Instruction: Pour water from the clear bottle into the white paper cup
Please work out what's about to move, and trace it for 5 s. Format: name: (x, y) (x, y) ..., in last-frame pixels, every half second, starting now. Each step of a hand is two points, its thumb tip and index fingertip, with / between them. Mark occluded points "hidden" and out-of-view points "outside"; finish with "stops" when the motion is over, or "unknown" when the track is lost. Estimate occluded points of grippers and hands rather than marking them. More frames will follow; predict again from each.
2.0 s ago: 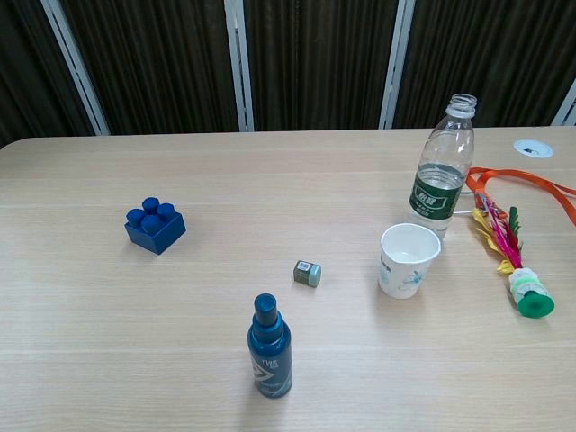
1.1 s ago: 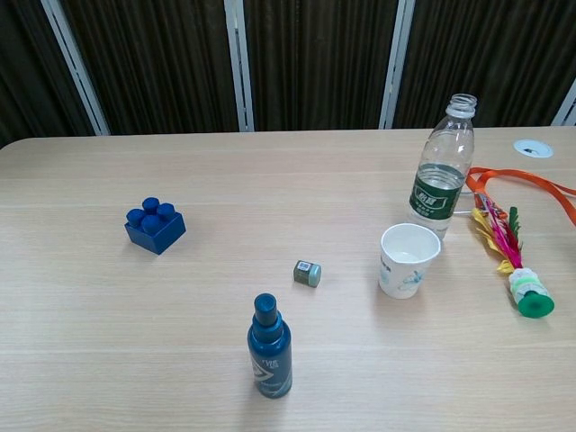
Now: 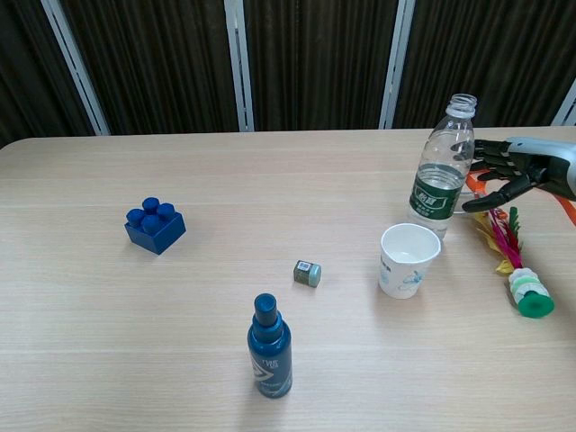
clear water bottle with green label: (441, 175) (441, 175) (439, 175) (447, 161) (475, 152) (516, 172) (517, 183) (503, 188) (493, 190) stops
five-fingered robot hand: (463, 207)/(452, 148) (430, 201)/(425, 147) (413, 195)/(411, 147) (416, 177)/(416, 149) (444, 173)/(440, 141) (487, 201)/(472, 142) (500, 213)/(476, 155) (493, 216)/(465, 162) (485, 217)/(455, 165) (485, 216)/(454, 164) (490, 211)/(456, 161)

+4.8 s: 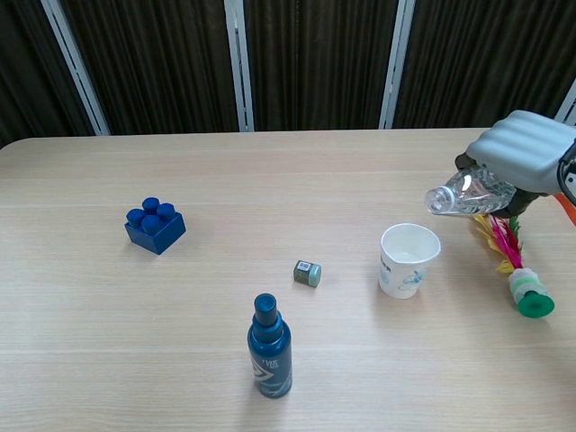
clear water bottle with green label: (492, 185) (493, 185) (492, 184) (477, 153) (452, 146) (438, 160) (437, 175) (442, 184) (457, 190) (464, 195) (467, 196)
five-fingered robot hand: (489, 212)/(456, 162) (492, 209)/(456, 160) (491, 210)/(457, 159) (455, 181)/(460, 128) (420, 168)/(430, 134) (406, 175)/(409, 154) (406, 187)/(408, 158) (412, 194)/(410, 156) (426, 200)/(420, 158) (455, 225)/(437, 154) (546, 239)/(519, 154)

